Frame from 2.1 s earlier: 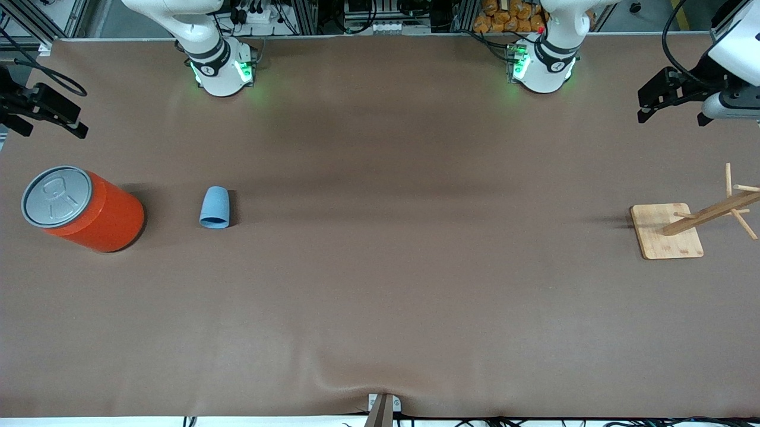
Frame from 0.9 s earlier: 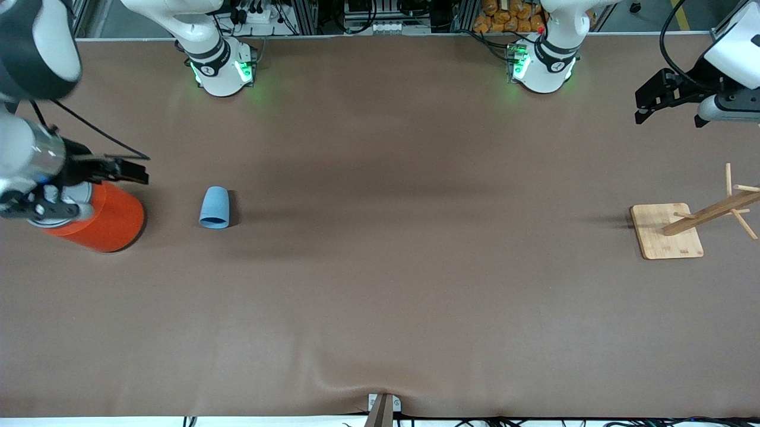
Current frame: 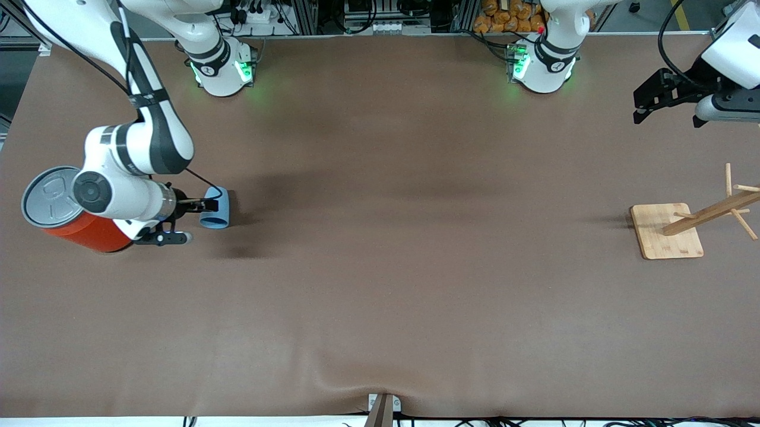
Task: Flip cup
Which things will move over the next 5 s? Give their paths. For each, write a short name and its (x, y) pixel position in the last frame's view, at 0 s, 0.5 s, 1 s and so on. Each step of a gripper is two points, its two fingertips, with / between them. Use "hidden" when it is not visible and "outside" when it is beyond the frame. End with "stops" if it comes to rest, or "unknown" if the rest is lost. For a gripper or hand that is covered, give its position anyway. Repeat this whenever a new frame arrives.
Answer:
blue cup: (215, 208) (215, 208) (216, 210) (227, 214) (288, 221) (384, 213) (406, 203) stops
robot's left gripper: (637, 120)/(691, 123) (637, 120)/(691, 123) (636, 122)/(690, 125) (632, 127)/(685, 130) (625, 133)/(676, 137) (624, 133)/(674, 138) (624, 134)/(675, 138) (625, 134)/(675, 138) (623, 135)/(674, 139) (619, 140)/(669, 145) (603, 152)/(651, 158)
robot's right gripper: (182, 208)/(213, 208) (191, 209)/(222, 205) (197, 208)/(226, 204) (205, 214)/(229, 209) (270, 221)/(294, 207) (375, 222)/(385, 199) (407, 212)/(406, 191) (405, 214)/(403, 193) (404, 216)/(403, 190) (402, 217)/(402, 192) (397, 213)/(400, 185)

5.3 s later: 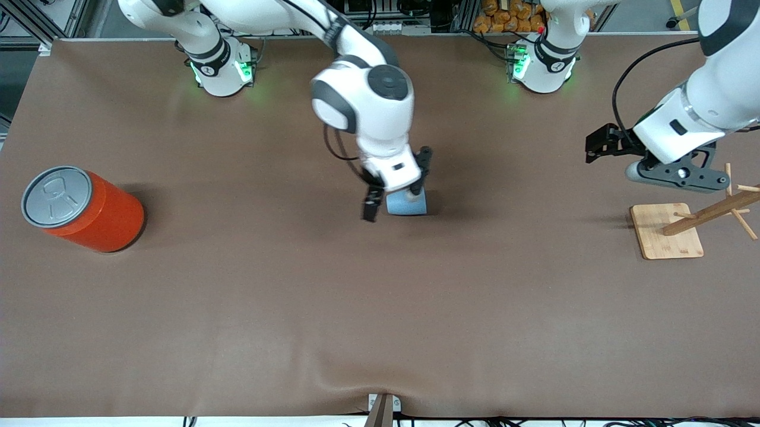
blue cup: (407, 202) (407, 202) (407, 202) (407, 202) (407, 202) (407, 202) (407, 201) (407, 200) (406, 197) (412, 208) (433, 233)
robot's left gripper: (589, 159)/(636, 167) (546, 173)/(586, 184) (483, 192)/(514, 200) (438, 187)/(463, 190) (435, 180)/(457, 184) (436, 178)/(450, 183) (429, 182)/(440, 185) (415, 188)/(426, 190) (407, 198)/(414, 198) (412, 211)/(413, 211) (434, 236)/(435, 236)
robot's right gripper: (370, 221)/(381, 191) (220, 265)/(257, 234) (113, 257)/(160, 232) (43, 189)/(92, 183) (48, 159)/(92, 163) (44, 146)/(88, 151) (27, 141)/(75, 148) (31, 137)/(79, 144) stops

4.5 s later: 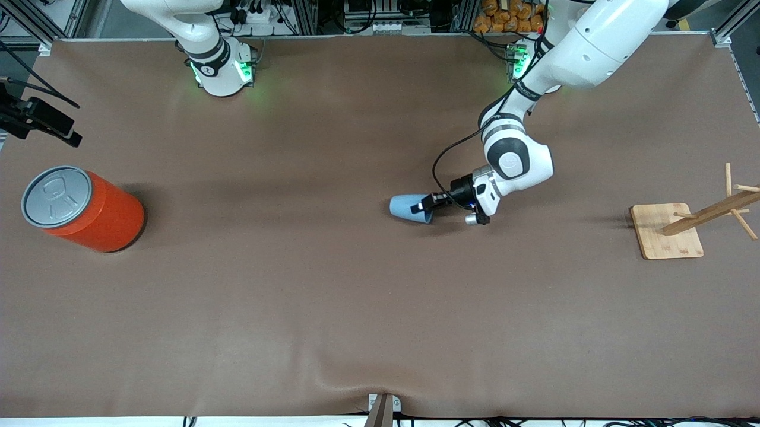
blue cup: (412, 208) (433, 233) (470, 252) (507, 270) hidden hidden hidden hidden hidden (555, 270) (555, 270)
robot's left gripper: (412, 211)/(413, 211) (434, 236)/(435, 236) (485, 267)/(486, 267) (508, 281)/(510, 281) (512, 273)/(515, 273) (516, 266)/(518, 266) (520, 270)/(523, 269) (540, 277)/(543, 276) (544, 289)/(564, 283) (551, 284)/(589, 273) (579, 253)/(623, 246)

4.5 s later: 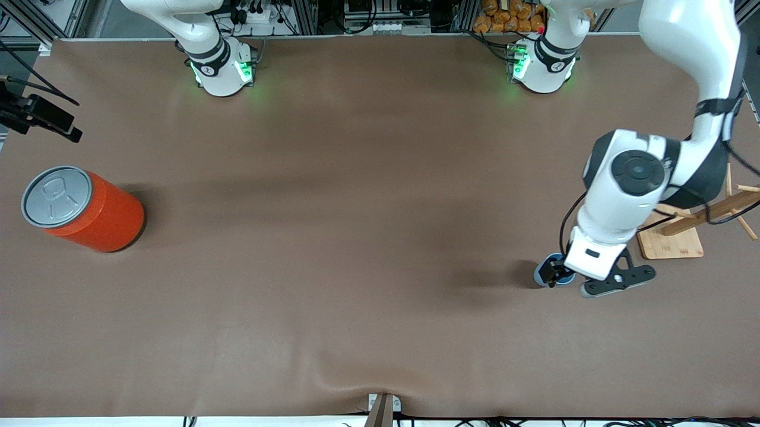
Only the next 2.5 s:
robot's left gripper: (551, 284)/(589, 273) (579, 253)/(623, 246) (598, 209)/(644, 203) (604, 176)/(653, 172) (629, 155)/(680, 150) (640, 131)/(692, 127)

